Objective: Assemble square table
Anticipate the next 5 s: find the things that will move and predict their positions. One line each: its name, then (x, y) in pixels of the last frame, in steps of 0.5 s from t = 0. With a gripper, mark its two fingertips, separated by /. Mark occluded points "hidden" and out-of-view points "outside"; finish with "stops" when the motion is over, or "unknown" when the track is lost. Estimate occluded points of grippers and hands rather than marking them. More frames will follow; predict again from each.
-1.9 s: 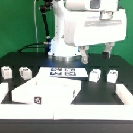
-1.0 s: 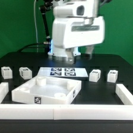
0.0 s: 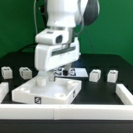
white square tabletop: (48, 91) (48, 91) (45, 91) (43, 91) (48, 91) (60, 92) (82, 94) (94, 96) (99, 97) stops
gripper: (53, 81)/(64, 76) (51, 87)/(62, 82) (56, 85)/(58, 84) (57, 85)/(57, 85) (63, 84)/(64, 84) (65, 85)/(66, 84) (85, 86)/(85, 85) (85, 87)/(85, 86) (92, 89)/(92, 88) (92, 90)/(91, 87) (93, 93)/(90, 85)

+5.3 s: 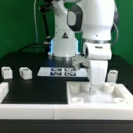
gripper: (93, 93)/(90, 85) (92, 82)/(94, 76) (97, 73)/(108, 70) (99, 72)/(116, 71) (102, 72)/(121, 72) (104, 70)/(123, 70) (102, 69)/(121, 71) (104, 72)/(123, 75) (105, 75)/(123, 77) (106, 76)/(123, 78) (110, 77)/(118, 78)

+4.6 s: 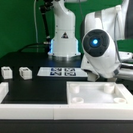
white table leg: (113, 76) (113, 76) (113, 76) (111, 67) (107, 58) (108, 56) (114, 58) (119, 59) (120, 65) (121, 72) (122, 78)
gripper: (106, 76)/(122, 79) (110, 77)/(118, 78) (110, 77)/(118, 78) (106, 64)/(114, 64) (104, 63)/(112, 63) (104, 53)/(114, 52) (108, 51)/(120, 50) (114, 53)/(125, 52) (116, 58)/(127, 57) (118, 63)/(129, 62) (116, 71)/(127, 70)

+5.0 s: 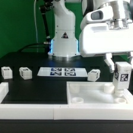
white table leg: (122, 78) (122, 83) (123, 87) (121, 88) (122, 88) (122, 88) (122, 88) (122, 88) (122, 88) (122, 88) (121, 89)
gripper: (116, 71)/(127, 70) (118, 78)/(128, 77) (118, 81)/(128, 81) (111, 82)/outside (111, 82)/outside (111, 82)/outside (111, 80)/outside (110, 84)/outside (117, 83)/(128, 83) (117, 83)/(128, 85) (118, 83)/(124, 86)

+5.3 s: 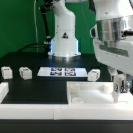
gripper: (118, 83)/(124, 86) (113, 80)/outside (111, 83)/outside (116, 85)/(131, 83) (116, 84)/(128, 86) (117, 84)/(124, 87) (113, 82)/(129, 87) (111, 82)/outside (110, 84)/outside (116, 84)/(128, 84) (117, 83)/(125, 86)

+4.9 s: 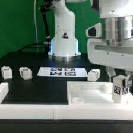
white square tabletop: (99, 97) (100, 96) (99, 97) (99, 97) (99, 97) (99, 97) (100, 95) (99, 96) (97, 96) stops
white table leg: (121, 90) (123, 91) (122, 91) (122, 91) (122, 91) (122, 91) (122, 90) (120, 90) (118, 90) stops
gripper: (116, 83)/(126, 86) (122, 83)/(124, 87) (116, 80)/(130, 87) (111, 81)/outside (115, 83)/outside (118, 83)/(129, 85) (121, 83)/(128, 87) (125, 84)/(125, 88) (124, 83)/(123, 87) (125, 73)/(124, 80) (124, 67)/(123, 73)

